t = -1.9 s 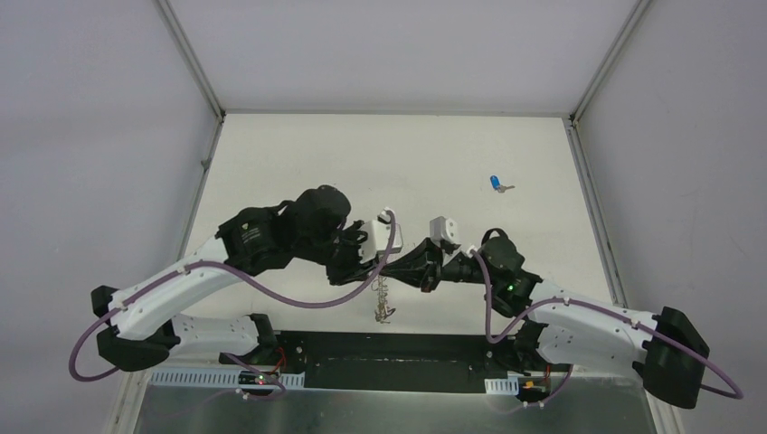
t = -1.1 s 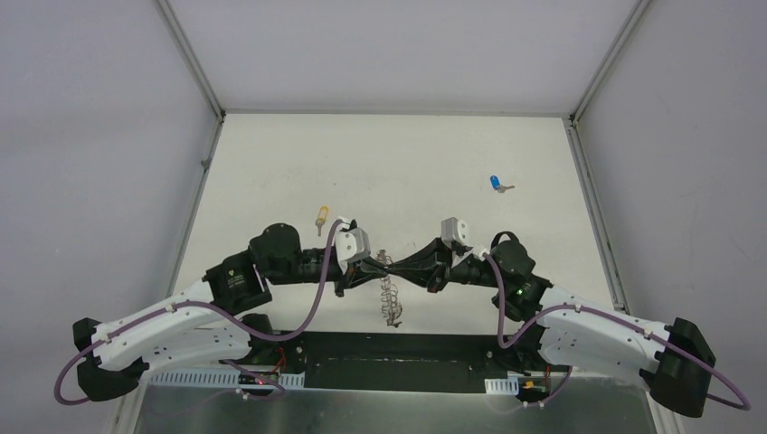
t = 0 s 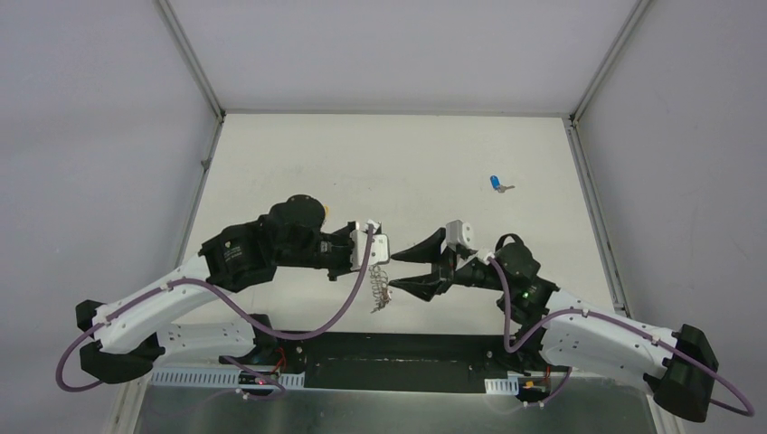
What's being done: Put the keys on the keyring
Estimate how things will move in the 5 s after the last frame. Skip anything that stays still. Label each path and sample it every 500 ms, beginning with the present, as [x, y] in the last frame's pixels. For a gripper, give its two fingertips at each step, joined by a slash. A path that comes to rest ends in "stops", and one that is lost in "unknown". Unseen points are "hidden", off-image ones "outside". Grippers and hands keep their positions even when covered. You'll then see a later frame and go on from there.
robot's left gripper: [378, 260]/[378, 260] [374, 259]/[374, 259] [370, 266]/[370, 266] [372, 270]/[372, 270] [363, 264]/[364, 279] [369, 265]/[372, 276] [380, 264]/[382, 273] [375, 270]/[376, 275] [375, 273]/[375, 273] [375, 270]/[375, 270] [373, 276]/[373, 276]
robot's right gripper: [389, 282]/[390, 260] [378, 278]/[379, 262] [374, 273]/[374, 266] [371, 271]/[371, 271] [372, 271]/[372, 271] [375, 273]/[375, 273] [377, 274]/[377, 274] [377, 274]/[377, 274] [377, 274]/[377, 273] [385, 279]/[392, 239] [398, 254]/[417, 224]

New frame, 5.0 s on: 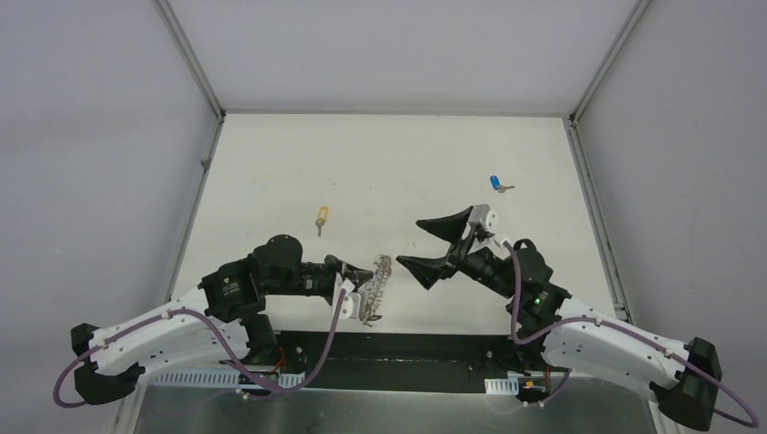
key with blue tag: [500, 185] [500, 185] hidden [499, 185] [499, 186] [486, 200] [467, 223] [448, 246] [433, 269] stops
robot's right gripper: [397, 256]/[415, 224] [398, 224]/[420, 210] [443, 181]/[463, 195] [483, 188]/[503, 205] [492, 184]/[504, 192] [499, 188]/[499, 188] [492, 197]/[492, 197] [454, 249]/[454, 249] [442, 269]/[458, 271] [432, 280]/[448, 284] [435, 279]/[441, 279]

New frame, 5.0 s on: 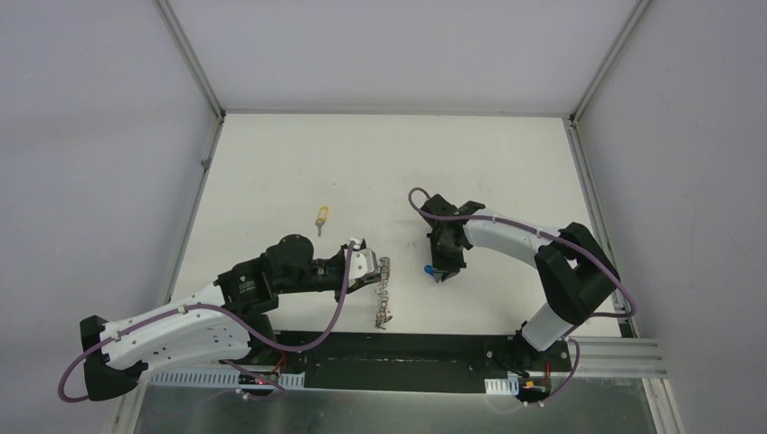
key with blue tag: [434, 273] [435, 273] [435, 273] [434, 270] [431, 258] [427, 253] [412, 268] [404, 280] [400, 285] [396, 290] [392, 291]
robot's right gripper: [438, 279]/[441, 279] [443, 276]/[443, 276] [437, 277]/[442, 276] [445, 273]/[445, 273] [437, 256]/[437, 256] [429, 247]/[429, 247] [417, 264]/[417, 264] [405, 275]/[405, 275] [402, 279]/[402, 279] [399, 284]/[399, 284] [396, 287]/[396, 287]

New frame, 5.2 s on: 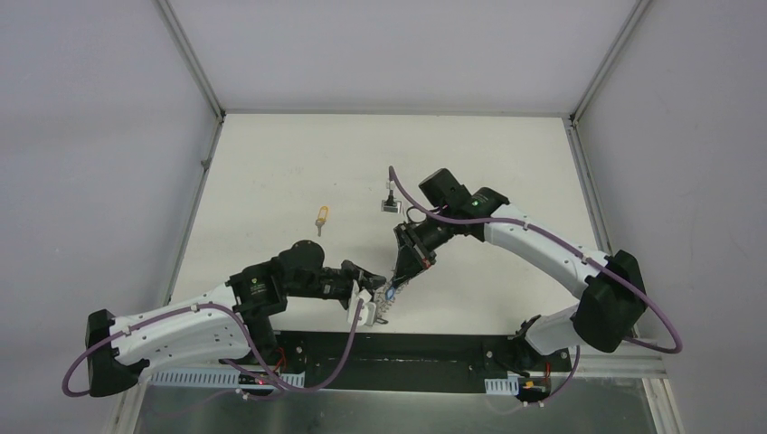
metal disc with keyrings: [381, 299] [382, 299] [382, 299] [381, 300] [381, 300] [381, 300] [382, 299] [385, 297] [382, 292] [372, 287] [366, 287]
key with blue tag: [391, 291] [394, 295] [398, 298] [393, 299] [391, 295] [392, 295] [398, 301] [409, 309] stops
robot's left gripper: [385, 281]/[385, 281] [385, 284]/[385, 284] [385, 285]/[385, 285] [385, 285]/[385, 285] [385, 285]/[385, 285] [385, 285]/[385, 285] [385, 285]/[385, 285] [385, 285]/[385, 285] [375, 276]/[375, 276] [371, 272]/[371, 272] [364, 273]/[364, 273]
robot's right gripper: [393, 286]/[393, 286] [394, 288]/[394, 288] [399, 295]/[399, 295] [398, 294]/[398, 294] [394, 289]/[394, 289] [394, 289]/[394, 289] [397, 290]/[397, 290] [403, 295]/[403, 295] [419, 275]/[428, 273] [422, 278]/[430, 278] [416, 300]/[423, 300]

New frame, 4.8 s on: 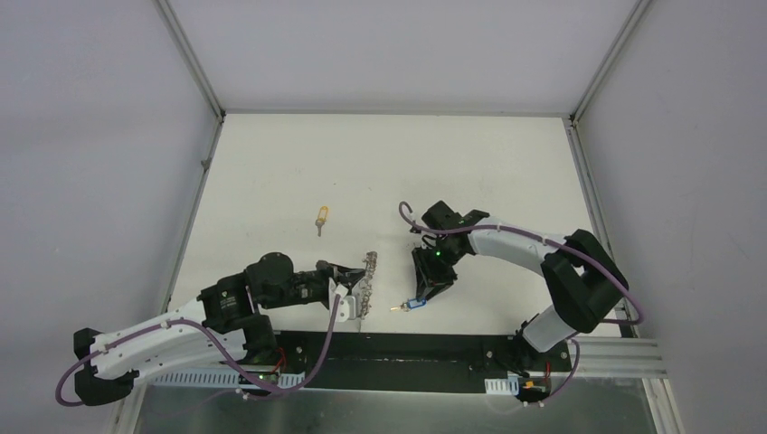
metal disc with keyrings: [364, 287] [370, 289] [370, 291] [371, 292] [376, 295] [382, 298] [384, 301] [382, 304] [382, 304] [385, 303] [388, 301]
key with blue tag: [411, 305] [411, 305] [410, 303] [412, 286] [415, 270] [406, 279] hidden hidden hidden hidden hidden
robot's left gripper: [365, 273]/[365, 273] [363, 275]/[363, 275] [362, 277]/[362, 277] [365, 278]/[365, 278] [372, 282]/[372, 282] [382, 286]/[382, 286] [385, 288]/[385, 288] stops
robot's right gripper: [418, 299]/[425, 298] [407, 301]/[414, 300] [409, 303]/[409, 303] [413, 284]/[413, 284] [418, 267]/[418, 267] [406, 279]/[406, 279] [399, 290]/[399, 290] stops

